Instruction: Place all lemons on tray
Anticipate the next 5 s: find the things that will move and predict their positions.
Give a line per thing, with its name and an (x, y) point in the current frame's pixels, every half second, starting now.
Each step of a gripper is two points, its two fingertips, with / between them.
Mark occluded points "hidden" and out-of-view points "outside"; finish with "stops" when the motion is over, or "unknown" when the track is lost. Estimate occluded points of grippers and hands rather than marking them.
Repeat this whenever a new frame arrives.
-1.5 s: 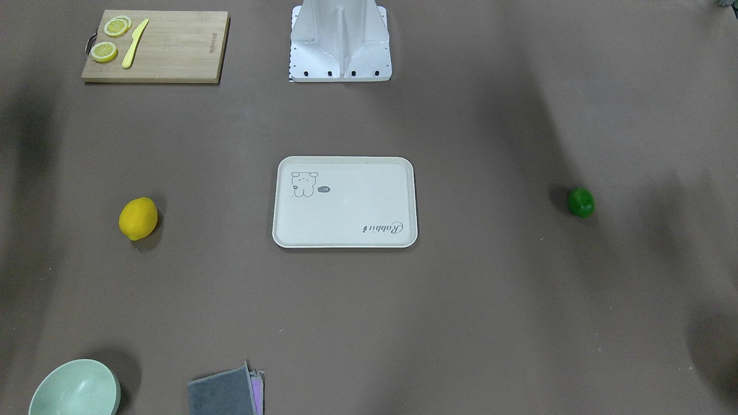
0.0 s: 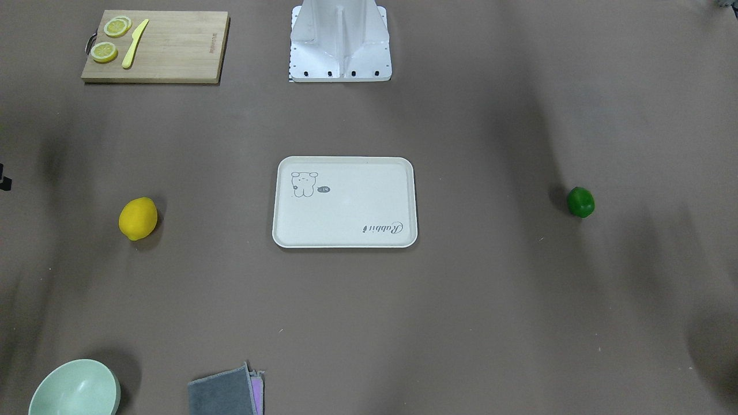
yellow lemon: (138, 218) (138, 218) (138, 218) (138, 218) (138, 218) (138, 218) (138, 218) (140, 218) (145, 217) (156, 213) (178, 211)
robot's left gripper: outside outside (732, 165)/(689, 170) (667, 169)/(626, 174) (646, 171)/(607, 176) (623, 183)/(586, 189) (610, 189)/(573, 194) (604, 195)/(568, 200) (596, 201)/(563, 204) (591, 202)/(565, 205) (585, 199)/(567, 200)
robot's right gripper: (15, 190)/outside (89, 196)/(43, 205) (129, 200)/(85, 209) (139, 203)/(95, 211) (147, 215)/(103, 223) (151, 222)/(107, 229) (156, 225)/(114, 233) (160, 228)/(120, 236) (165, 223)/(137, 228) (174, 218)/(147, 225) (202, 216)/(175, 227)

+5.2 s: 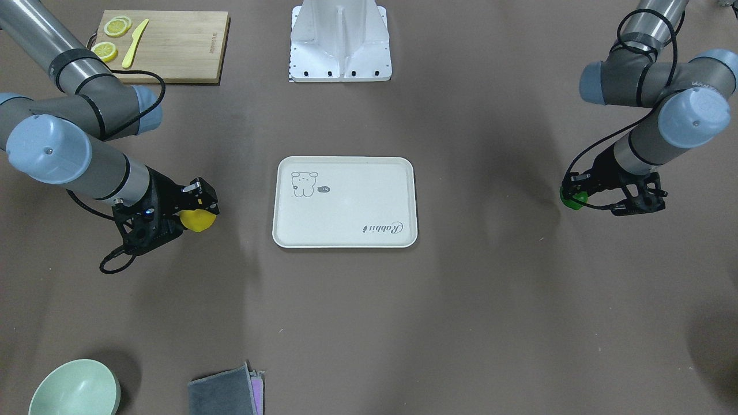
yellow lemon: (197, 211) (240, 201) (274, 193) (288, 189) (301, 184) (305, 185) stops
green lime: (574, 195) (589, 185) (597, 178) (592, 177) (586, 175) (558, 178) (521, 181) (462, 184) (427, 189) (409, 194) (391, 200)
robot's left gripper: (584, 195)/(566, 196) (598, 183)/(579, 185) (610, 177)/(588, 180) (605, 175)/(582, 179) (600, 174)/(576, 179) (590, 170)/(566, 174) (526, 177)/(503, 182) (466, 178)/(444, 184) (424, 183)/(404, 190) (406, 192)/(386, 199) (399, 195)/(376, 203)
robot's right gripper: (219, 213)/(192, 227) (264, 199)/(240, 217) (294, 189)/(272, 209) (309, 181)/(289, 201) (317, 176)/(296, 197) (310, 182)/(279, 210) (266, 190)/(232, 219) (208, 200)/(170, 227) (137, 216)/(95, 235) (93, 218)/(47, 231) (32, 216)/outside

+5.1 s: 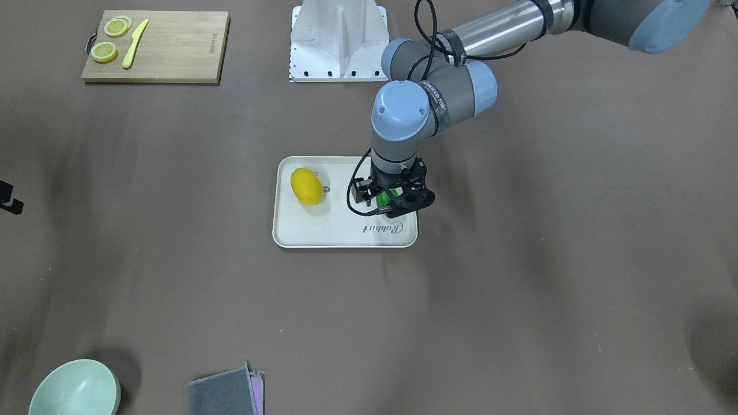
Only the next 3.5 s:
robot's left gripper: (403, 193)/(372, 203) (424, 193)/(385, 204) (528, 198)/(487, 205) (642, 180)/(602, 184) (726, 143)/(686, 148) outside outside outside
robot's right gripper: (23, 212)/outside outside outside outside outside outside outside outside

